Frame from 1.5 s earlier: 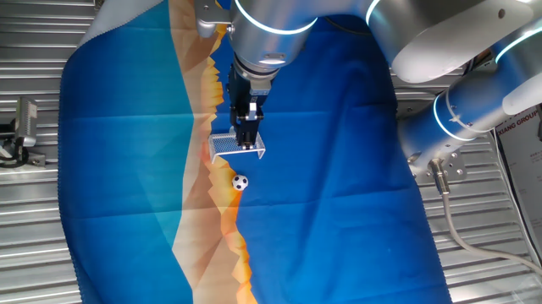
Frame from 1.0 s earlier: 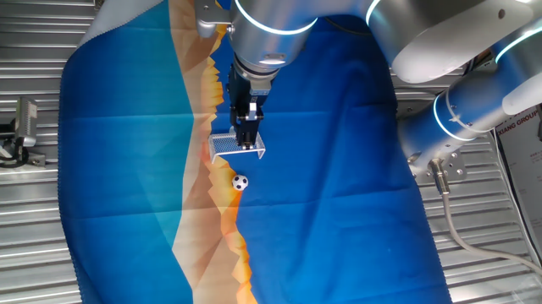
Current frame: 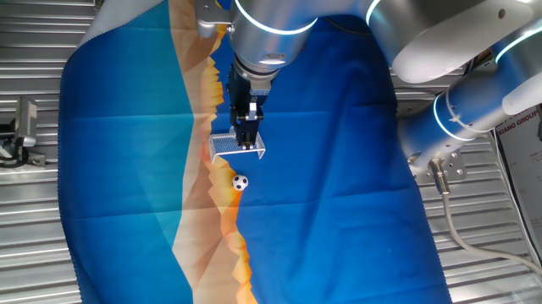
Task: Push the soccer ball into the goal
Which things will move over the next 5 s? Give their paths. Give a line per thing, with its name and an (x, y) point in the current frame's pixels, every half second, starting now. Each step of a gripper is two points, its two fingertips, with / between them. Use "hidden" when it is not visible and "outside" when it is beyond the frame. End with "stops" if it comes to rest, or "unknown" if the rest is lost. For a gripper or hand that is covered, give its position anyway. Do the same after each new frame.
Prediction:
gripper: (241, 142)/(235, 95) (237, 140)/(230, 94) (233, 127)/(229, 103) (217, 111)/(217, 110) (219, 110)/(219, 110) (221, 111)/(221, 111) (230, 114)/(230, 114) (231, 125)/(231, 125) (230, 133)/(230, 133) (227, 138)/(227, 138) (227, 137)/(227, 137)

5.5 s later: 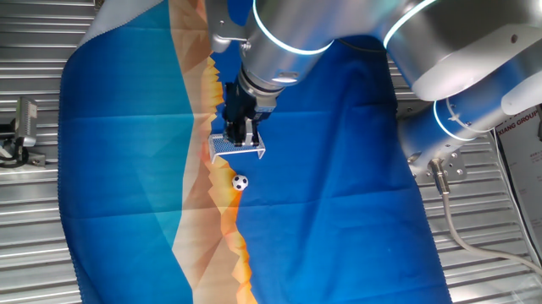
gripper: (228, 137)/(228, 137) (227, 137)/(227, 137) (227, 137)/(227, 137) (228, 137)/(228, 137) (228, 137)/(228, 137) (233, 136)/(233, 136) (249, 136)/(249, 136) (248, 152)/(248, 152) (250, 169)/(250, 169) (254, 181)/(254, 181) (254, 189)/(254, 189)

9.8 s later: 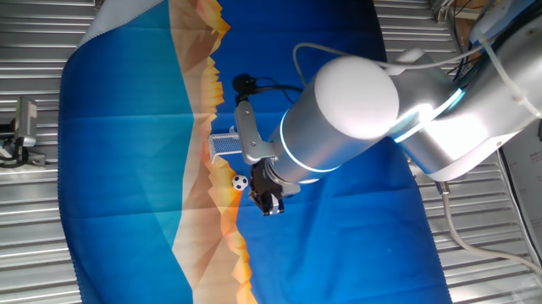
gripper: (253, 195)/(253, 195) (253, 195)/(253, 195) (253, 195)/(253, 195) (250, 196)/(250, 196) (246, 199)/(246, 199) stops

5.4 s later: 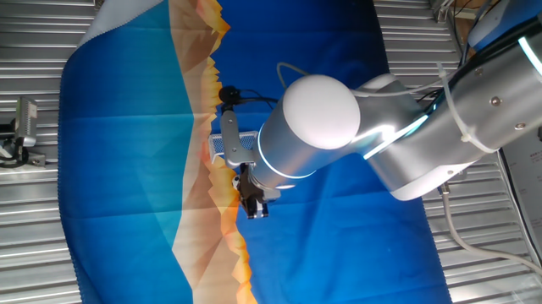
gripper: (242, 199)/(242, 199) (242, 199)/(242, 199) (242, 197)/(242, 197) (242, 197)/(242, 197) (242, 197)/(242, 197) (242, 198)/(242, 198) (243, 194)/(243, 194) (242, 190)/(242, 190) (244, 188)/(244, 188) (242, 192)/(242, 192) (243, 195)/(243, 195)

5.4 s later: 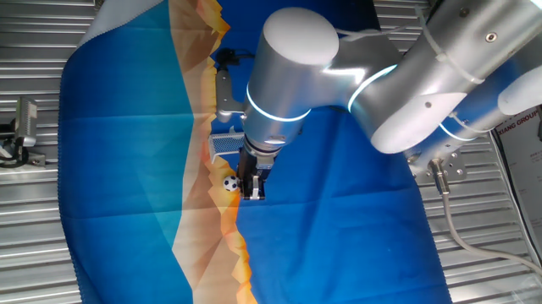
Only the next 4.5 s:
gripper: (243, 194)/(243, 194) (243, 194)/(243, 194) (243, 195)/(243, 195) (242, 195)/(242, 195) (241, 196)/(241, 196) (237, 198)/(237, 198) (233, 199)/(233, 199) stops

